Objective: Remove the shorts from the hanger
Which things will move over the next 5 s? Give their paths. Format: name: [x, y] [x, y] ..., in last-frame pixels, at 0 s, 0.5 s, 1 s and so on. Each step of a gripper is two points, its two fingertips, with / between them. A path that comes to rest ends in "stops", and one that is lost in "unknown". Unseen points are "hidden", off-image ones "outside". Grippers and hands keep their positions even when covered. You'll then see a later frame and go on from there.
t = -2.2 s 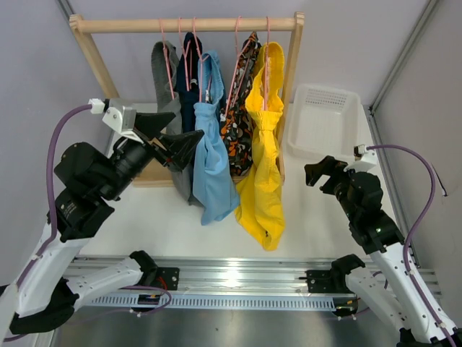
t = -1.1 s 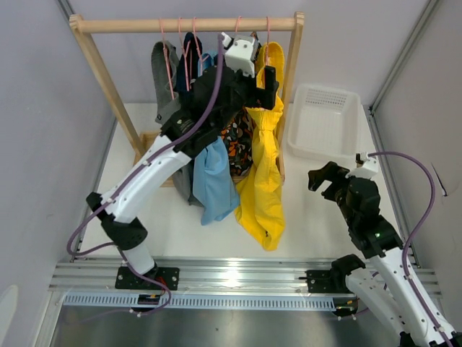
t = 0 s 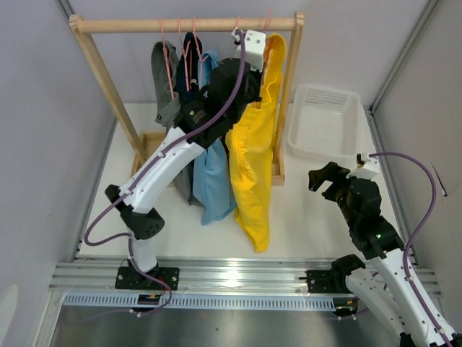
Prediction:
yellow shorts: [255, 145] [225, 148] [196, 190] [189, 212] [198, 214] [209, 210] [221, 223] [286, 160] [337, 90] [329, 105] [328, 114]
pink wire hanger: [263, 61] [227, 78] [205, 143] [203, 173] [197, 171] [200, 153] [194, 120] [214, 129] [216, 163] [233, 142] [257, 98]
robot's left gripper: [255, 74]/[255, 74] [222, 101]/[222, 101] [189, 159]/[189, 159] [190, 183]/[190, 183] [177, 179]/[177, 179] [170, 171]/[170, 171] [183, 146]/[183, 146] [222, 147]/[222, 147] [211, 184]/[211, 184] [222, 168]/[222, 168] [259, 107]/[259, 107]
robot's right gripper: [311, 172]/[334, 179] [302, 168]/[326, 168] [285, 163]/[304, 149] [275, 164]/[291, 146] [265, 163]/[265, 163] [304, 143]/[305, 143] [270, 172]/[270, 172] [305, 99]/[305, 99] outside [316, 113]/[337, 124] [342, 135]/[365, 149]

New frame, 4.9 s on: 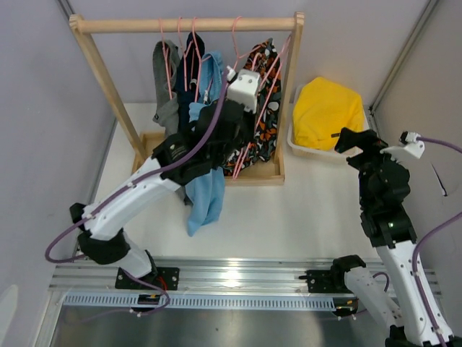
orange camouflage shorts: [247, 112] [247, 112] [247, 112] [247, 112] [247, 112] [247, 112] [247, 112] [246, 112] [235, 113] [220, 123] [209, 173]
pink wire hanger: [256, 101] [263, 74] [266, 61] [277, 69] [273, 78] [267, 78] [269, 80] [272, 80] stops
pink wire hanger: [237, 72] [237, 72] [237, 72] [237, 72] [237, 72] [237, 72] [237, 72] [236, 72] [220, 71] [200, 83] [192, 148]
robot's left gripper: [255, 115]/[255, 115] [257, 78]/[257, 78] [270, 62]/[270, 62] [275, 78]/[283, 80] [247, 85]/[278, 96] [204, 76]/[237, 83] [216, 69]/[247, 76] [229, 79]/[239, 81] [230, 80]/[230, 80] [198, 87]/[198, 87] [181, 174]/[181, 174]
robot's right gripper: [344, 128]/[367, 142] [332, 157]/[355, 167] [324, 167]/[347, 176] [322, 170]/[344, 178] [317, 173]/[338, 181] [314, 174]/[335, 182] [316, 179]/[337, 186] [317, 180]/[338, 188] [316, 180]/[338, 187] [313, 176]/[335, 182] [294, 172]/[312, 162]

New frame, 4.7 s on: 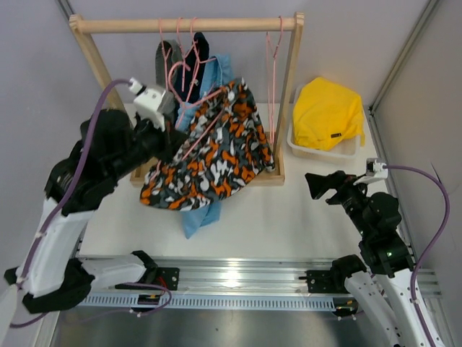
orange camouflage shorts: [211, 153] [208, 188] [218, 209] [243, 209] [252, 207] [281, 202] [341, 176] [358, 107] [347, 94] [342, 112] [343, 116]
light blue shorts: [205, 143] [207, 140] [209, 139] [210, 139] [210, 139] [211, 139] [211, 139] [224, 143] [227, 144] [222, 143] [222, 143]
pink wire hanger: [191, 124] [193, 165] [193, 180] [196, 165] [166, 124] [153, 100] [174, 106] [198, 146] [227, 166] [243, 152] [249, 106]
robot's left gripper: [187, 134]/[187, 134] [185, 186]/[185, 186] [187, 197]/[187, 197] [181, 191]/[181, 191] [156, 156]/[156, 156] [154, 106]/[154, 106] [176, 130]/[176, 130] [195, 168]/[195, 168] [217, 189]/[217, 189] [232, 181]/[232, 181] [230, 133]/[230, 133]
robot's right gripper: [307, 173]/[328, 175] [283, 172]/[300, 158] [267, 170]/[275, 161] [317, 152]/[317, 152] [319, 162]/[319, 162] [315, 172]/[315, 172] [361, 107]/[361, 107] [405, 9]/[405, 9] outside [326, 114]/[341, 126] [340, 123]/[358, 138]

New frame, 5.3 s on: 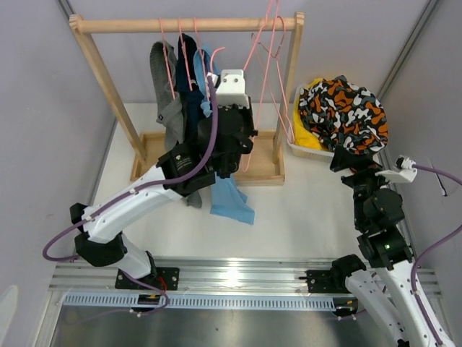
light blue shorts: [222, 143] [222, 143] [222, 143] [222, 143] [222, 143] [222, 143] [222, 144] [218, 145] stops
pink wire hanger: [274, 78] [278, 78] [281, 78] [284, 78] [283, 79] [282, 79] [281, 80] stops
pink wire hanger: [251, 83] [247, 82] [240, 81] [233, 80] [240, 73] [248, 70] [253, 72] [253, 73] [249, 76] [248, 76] [245, 77]
robot's left gripper: [244, 104]/[244, 104] [236, 148]/[236, 148] [225, 115]/[225, 115] [227, 85]/[227, 85] [237, 77]/[237, 77] [243, 64]/[243, 64] [250, 77]/[250, 77] [227, 110]/[243, 114] [185, 103]/[213, 106] [195, 87]/[225, 92] [186, 80]/[216, 83]
robot's right gripper: [339, 145]/[360, 158] [341, 157]/[363, 169] [341, 164]/[364, 174] [344, 168]/[367, 178] [346, 171]/[369, 180] [346, 172]/[369, 181] [345, 172]/[368, 181] [344, 171]/[367, 181] [340, 171]/[363, 180] stops

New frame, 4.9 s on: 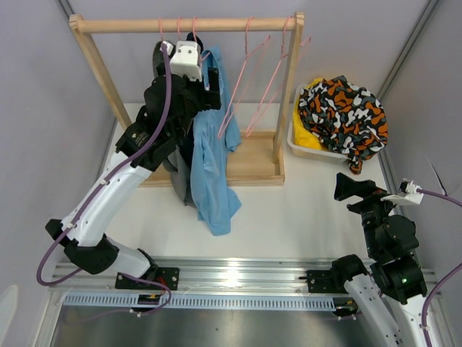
light blue shorts: [215, 145] [215, 145] [215, 140] [209, 128] [186, 170] [183, 214] [209, 230] [197, 228] [202, 220] [220, 207] [246, 208]
pink wire hanger: [204, 67] [204, 67] [206, 63] [201, 51] [187, 117] [193, 178] [189, 194] [190, 191] [193, 183] [191, 164] [166, 129]
robot's left gripper: [186, 80]/[216, 83] [199, 84]/[211, 85] [207, 83]/[207, 83] [196, 61]/[196, 61] [178, 132]/[178, 132] [178, 188]/[178, 188] [170, 204]/[170, 204] [173, 200]/[173, 200] [175, 192]/[175, 192] [168, 184]/[168, 184] [155, 174]/[155, 174]
robot's right gripper: [340, 173]/[363, 182] [340, 173]/[363, 182] [340, 172]/[363, 182] [340, 171]/[363, 180] [303, 176]/[323, 166] [283, 180]/[296, 159] [280, 181]/[291, 158] [262, 196]/[271, 173] [277, 173]/[277, 173] [325, 145]/[325, 145] [328, 155]/[328, 155]

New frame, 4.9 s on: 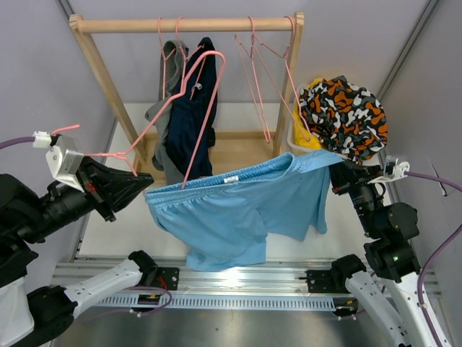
light blue shorts: [245, 206] [253, 227] [312, 183] [365, 112] [365, 107] [356, 124] [354, 128] stops
pink wire hanger: [165, 134] [175, 86] [182, 107] [191, 116] [195, 106] [198, 82] [193, 79] [197, 78] [215, 68] [231, 62] [236, 59]
robot's left gripper: [153, 176]/[153, 176] [169, 124]/[169, 124] [168, 156]/[168, 156] [184, 138]/[184, 138] [185, 138]/[185, 138] [192, 100]/[192, 100] [182, 99]/[182, 99] [184, 99]/[184, 99] [210, 86]/[210, 86] [224, 65]/[224, 65] [228, 61]/[228, 61]
robot's right gripper: [331, 153]/[331, 153] [292, 177]/[292, 177] [355, 121]/[355, 121] [432, 6]/[433, 6] [361, 52]/[362, 53] [305, 119]/[319, 127] [300, 138]/[318, 144] [297, 144]/[320, 151] [301, 151]/[325, 157] [301, 156]/[324, 161] [299, 157]/[323, 161]

